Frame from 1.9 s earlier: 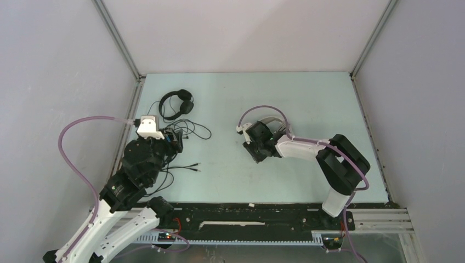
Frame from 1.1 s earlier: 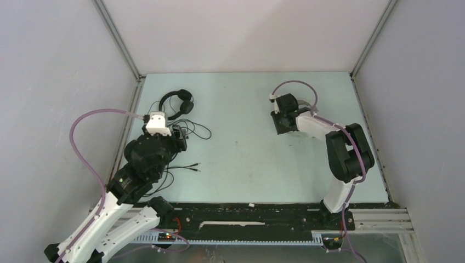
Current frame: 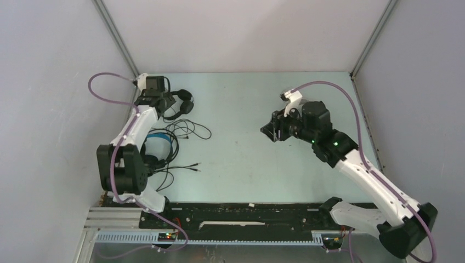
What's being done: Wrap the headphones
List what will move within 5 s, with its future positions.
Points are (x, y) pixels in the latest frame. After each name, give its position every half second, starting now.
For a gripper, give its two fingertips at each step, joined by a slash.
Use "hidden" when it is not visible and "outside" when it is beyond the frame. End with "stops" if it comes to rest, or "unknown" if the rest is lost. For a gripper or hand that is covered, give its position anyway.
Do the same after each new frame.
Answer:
black wired headphones: (177, 105) (177, 105) (177, 105) (176, 99) (190, 68) (209, 90) (224, 110) (225, 114) (223, 115) (222, 119) (235, 110)
robot's left gripper: (159, 110)/(169, 102) (154, 114)/(159, 109) (162, 118)/(165, 114) (161, 108)/(161, 108) (169, 75)/(169, 75) (201, 95)/(201, 95) (208, 103)/(208, 103) (208, 106)/(208, 106) (202, 105)/(202, 105) (202, 109)/(202, 109) (204, 111)/(210, 113)
robot's right gripper: (261, 129)/(269, 124) (264, 129)/(272, 123) (265, 127)/(273, 122) (265, 127)/(274, 121) (262, 126)/(272, 120) (261, 124)/(273, 113) (243, 130)/(251, 116) (265, 109)/(279, 97) (255, 96)/(270, 89) (238, 108)/(251, 102) (244, 103)/(244, 103)

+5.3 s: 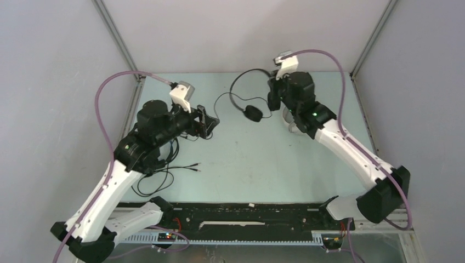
black wired headphones: (255, 94) (258, 90) (258, 92) (273, 84) (271, 88) (268, 91) (263, 107) (258, 123) (254, 137) (251, 137) (244, 137)
robot's left gripper: (203, 113)/(219, 120) (207, 111)/(224, 122) (214, 109)/(229, 125) (234, 126)/(234, 126) (236, 140)/(245, 155) (213, 113)/(232, 127) (205, 103)/(224, 119) (209, 110)/(222, 132) (225, 104)/(237, 125) (232, 107)/(239, 119) (232, 108)/(232, 108)
robot's right gripper: (269, 81)/(271, 81) (276, 72)/(277, 72) (273, 74)/(274, 73) (290, 70)/(291, 70) (302, 69)/(303, 69) (283, 79)/(284, 78) (259, 103)/(260, 103) (250, 124)/(250, 124) (243, 130)/(243, 130) (239, 132)/(239, 132) (237, 130)/(238, 130)

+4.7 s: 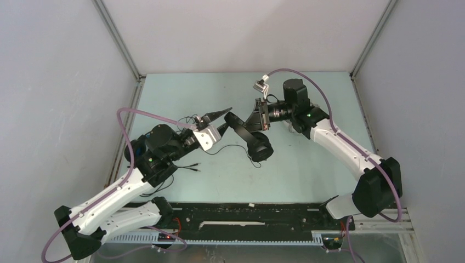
black wired headphones: (250, 137) (241, 137) (228, 134) (224, 138) (223, 140) (222, 138) (223, 133) (222, 137) (221, 138) stops
robot's left gripper: (234, 109)/(237, 116) (230, 106)/(230, 106) (211, 109)/(211, 109) (207, 117)/(207, 117) (208, 120)/(208, 120) (204, 114)/(213, 122) (198, 111)/(211, 123) (205, 117)/(208, 119) (205, 116)/(206, 116) (206, 116)/(209, 119) (204, 115)/(209, 120)
robot's right gripper: (239, 132)/(239, 132) (236, 126)/(237, 126) (255, 109)/(262, 104) (238, 122)/(247, 112) (229, 127)/(238, 119) (229, 124)/(231, 122) (230, 118)/(232, 117) (231, 122)/(233, 121) stops

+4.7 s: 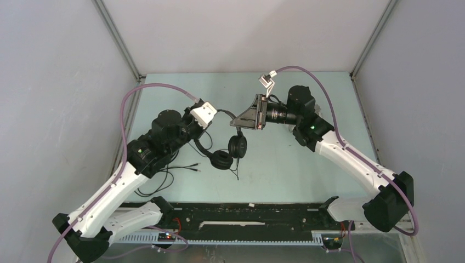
black wired headphones: (221, 139) (217, 140) (212, 131) (205, 102) (202, 91) (199, 92) (202, 102) (214, 127) (220, 152) (218, 157) (209, 146)
robot's left gripper: (205, 115)/(209, 120) (207, 118)/(207, 119) (198, 117)/(198, 117) (182, 90)/(182, 90) (179, 82)/(179, 82) (179, 83)/(179, 83) (179, 85)/(179, 85) (206, 110)/(206, 110) (219, 136)/(219, 136) (209, 143)/(209, 143) (192, 133)/(192, 133)
robot's right gripper: (231, 123)/(232, 122) (230, 124)/(231, 123) (242, 113)/(247, 110) (247, 121)/(252, 108) (226, 138)/(230, 118) (214, 149)/(217, 132) (217, 147)/(217, 145) (226, 129)/(226, 129) (237, 117)/(237, 117) (245, 113)/(245, 113) (239, 117)/(239, 117)

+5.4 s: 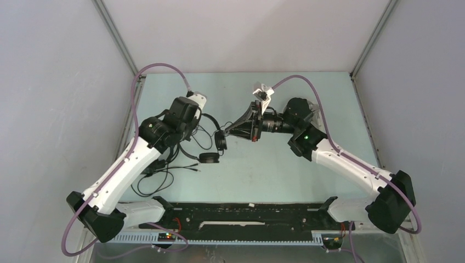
black wired headphones: (203, 139) (198, 132) (195, 127) (196, 123) (200, 123) (201, 124) (200, 129) (198, 129) (199, 129) (197, 127) (195, 124)
robot's left gripper: (183, 128)/(183, 128) (177, 123)/(177, 123) (172, 118)/(172, 118) (170, 114)/(170, 114) (177, 115)/(177, 115) (179, 116)/(179, 116) (180, 119)/(180, 119) (172, 120)/(172, 120) (175, 120)/(175, 120) (171, 119)/(171, 119) (170, 118)/(170, 118)
robot's right gripper: (225, 130)/(225, 130) (216, 138)/(216, 137) (214, 137)/(214, 134) (229, 134)/(232, 118) (222, 148)/(223, 129) (218, 140)/(218, 136) (221, 138)/(221, 138) (233, 128)/(233, 128) (239, 122)/(239, 122) (251, 110)/(251, 110) (256, 108)/(256, 108)

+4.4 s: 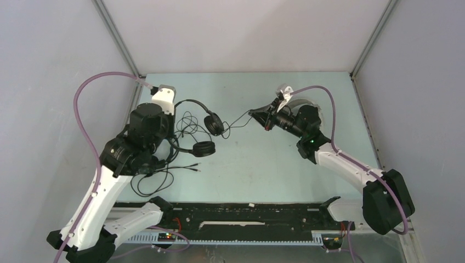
black wired headphones: (197, 128) (195, 124) (194, 121) (190, 117) (189, 117) (194, 118) (197, 117) (202, 120) (206, 124) (210, 133) (214, 148)
robot's left gripper: (172, 119)/(172, 119) (170, 118)/(170, 118) (175, 115)/(175, 115) (164, 110)/(164, 110) (165, 110)/(165, 110) (173, 110)/(173, 110) (176, 107)/(176, 107) (177, 106)/(177, 106) (188, 107)/(188, 107) (213, 122)/(213, 122) (213, 141)/(213, 141)
robot's right gripper: (249, 112)/(249, 112) (256, 108)/(256, 108) (235, 127)/(235, 127) (239, 134)/(239, 134) (250, 126)/(258, 119) (229, 153)/(232, 133) (218, 153)/(223, 135) (213, 155)/(216, 143) (217, 139)/(217, 139) (219, 128)/(219, 128) (229, 119)/(229, 119)

